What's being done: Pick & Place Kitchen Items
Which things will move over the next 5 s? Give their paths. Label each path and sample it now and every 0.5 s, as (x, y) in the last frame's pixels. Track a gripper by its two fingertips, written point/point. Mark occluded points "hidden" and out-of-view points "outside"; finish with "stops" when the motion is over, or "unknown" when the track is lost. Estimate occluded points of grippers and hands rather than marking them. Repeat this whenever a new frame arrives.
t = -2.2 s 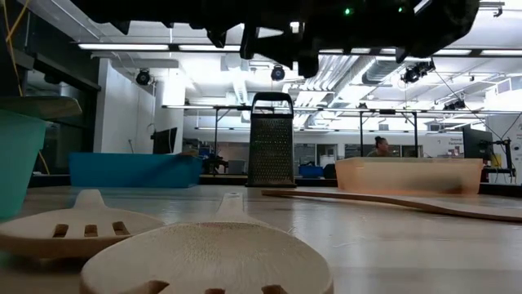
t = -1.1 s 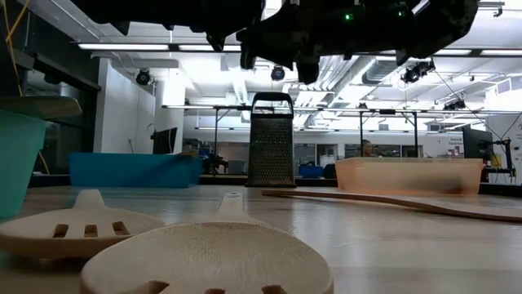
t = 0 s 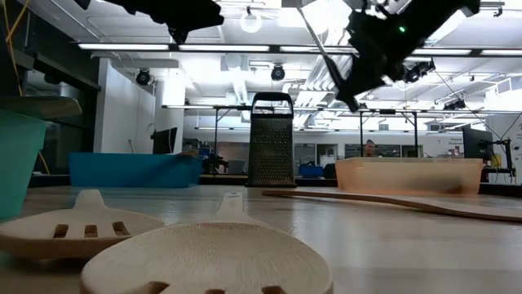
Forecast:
black-handled knife: (326, 58) (369, 105) (392, 132) (399, 152) (407, 171) (412, 182) stops
robot's left gripper: (222, 20)/(219, 11) (220, 25)/(217, 15) (218, 29)/(215, 20) (217, 33)/(214, 24) (217, 33)/(214, 24) (216, 34)/(213, 25) (217, 36)/(214, 27) (218, 46)/(215, 38) (219, 43)/(217, 34) (219, 43)/(217, 35) (217, 48)/(214, 39)
robot's right gripper: (334, 96)/(337, 97) (393, 132)/(396, 130) (423, 149)/(426, 145) (436, 165)/(437, 159) (435, 166)/(437, 158) (428, 158)/(434, 149) (402, 127)/(413, 132) (372, 89)/(381, 105) (363, 111)/(372, 129) (351, 143)/(363, 148) (352, 184)/(366, 182)

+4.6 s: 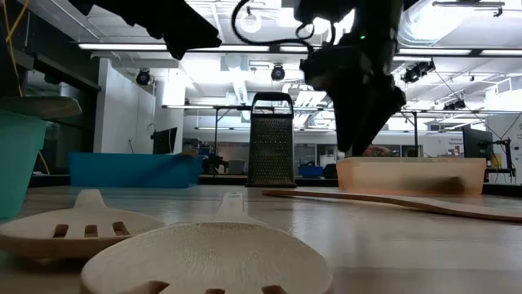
curved wooden spatula: (400, 203) (400, 203) (400, 203) (398, 203) (383, 188) (354, 147) (325, 75) (293, 42) (281, 32) (274, 26) (275, 27)
robot's left gripper: (219, 43)/(217, 35) (217, 48)/(214, 40) (215, 51)/(212, 43) (214, 52)/(211, 44) (213, 54)/(210, 46) (215, 51)/(212, 43) (219, 44)/(216, 35) (232, 1)/outside outside outside outside
robot's right gripper: (347, 149)/(360, 153) (354, 190)/(367, 187) (353, 206)/(366, 203) (362, 221)/(371, 217) (355, 205)/(359, 203) (320, 139)/(324, 139) (310, 64)/(314, 65) (267, 8)/(270, 12) outside stops

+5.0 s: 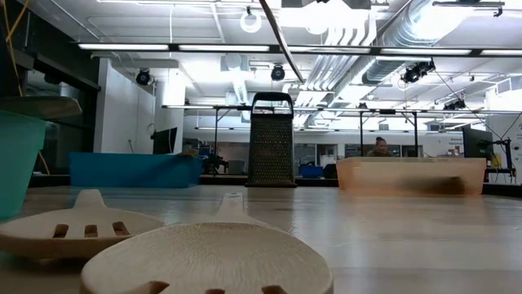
curved wooden spatula: (275, 27) (275, 27) (275, 27) (272, 32) (269, 37) (242, 47) (210, 59) (179, 75) (157, 106) (149, 130) (144, 147)
robot's left gripper: outside outside outside outside outside outside outside (204, 19)/(204, 23) (190, 61)/(188, 64) (186, 96)/(184, 98) (185, 120)/(181, 122)
robot's right gripper: outside outside outside outside outside outside outside/(292, 7) outside/(292, 8) outside/(292, 8) outside/(293, 12) (284, 18)/(297, 31)

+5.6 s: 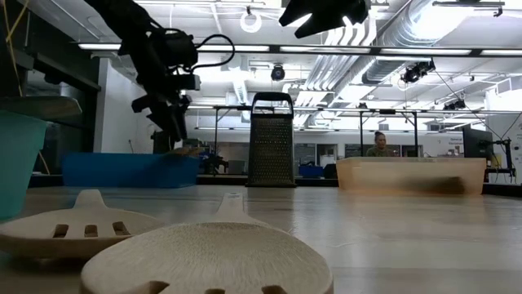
slotted wooden spoon: (82, 225) (82, 225) (82, 225) (82, 225) (82, 225) (82, 225) (82, 225) (82, 225) (82, 225) (78, 226) (82, 198)
large slotted wooden spoon: (210, 255) (210, 255) (210, 255) (210, 255) (210, 255) (210, 255) (210, 255) (210, 255) (210, 255) (210, 255) (238, 255)
robot's left gripper: (183, 136)/(177, 138) (183, 130)/(181, 131) (169, 101)/(162, 96) (147, 88)/(129, 80) (125, 80)/(99, 73) (120, 129)/(77, 125) (123, 160)/(78, 163) (119, 185)/(73, 188) (112, 197)/(64, 199) (102, 198)/(72, 199) (92, 198)/(78, 199)
robot's right gripper: (284, 24)/(298, 36) (284, 23)/(299, 37) (287, 27)/(301, 42) (289, 25)/(301, 42) (293, 17)/(304, 36) (294, 19)/(305, 37) stops

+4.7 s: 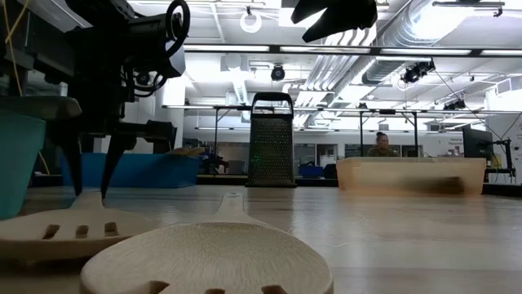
slotted wooden spoon: (76, 226) (86, 179) (161, 150) (220, 128) (237, 129) (250, 124) (274, 81) (281, 73) (286, 75) (291, 76) (293, 67)
large slotted wooden spoon: (210, 255) (257, 255) (266, 255) stops
robot's left gripper: (95, 198)/(77, 199) (100, 192)/(86, 193) (134, 168)/(122, 169) (154, 148)/(142, 150) (160, 135)/(150, 136) (171, 100)/(162, 102) (192, 68)/(186, 70) (193, 67)/(187, 69) (198, 66)/(193, 68) (198, 66)/(191, 69) (187, 59)/(175, 66)
robot's right gripper: (295, 21)/(306, 39) (296, 23)/(307, 40) (297, 23)/(307, 40) (297, 24)/(308, 41) (297, 24)/(308, 41) (297, 24)/(307, 41) (268, 36)/(283, 45) (248, 56)/(265, 54) (257, 74)/(269, 70) (262, 74)/(265, 72) (292, 94)/(296, 91)

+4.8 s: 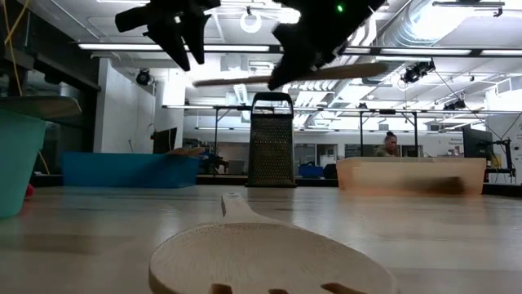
slotted wooden spoon: (294, 77) (293, 53) (292, 30) (348, 18) (386, 23) (389, 8) (378, 8) (369, 14) (365, 16) (363, 19) (297, 46)
robot's left gripper: (199, 64)/(187, 70) (177, 43)/(168, 48) (183, 28)/(176, 32) (174, 38)/(170, 42) outside outside outside outside outside outside outside
robot's right gripper: (271, 84)/(275, 82) (294, 86)/(299, 84) (270, 38)/(274, 38) (321, 8)/(324, 11) outside outside outside outside outside outside outside

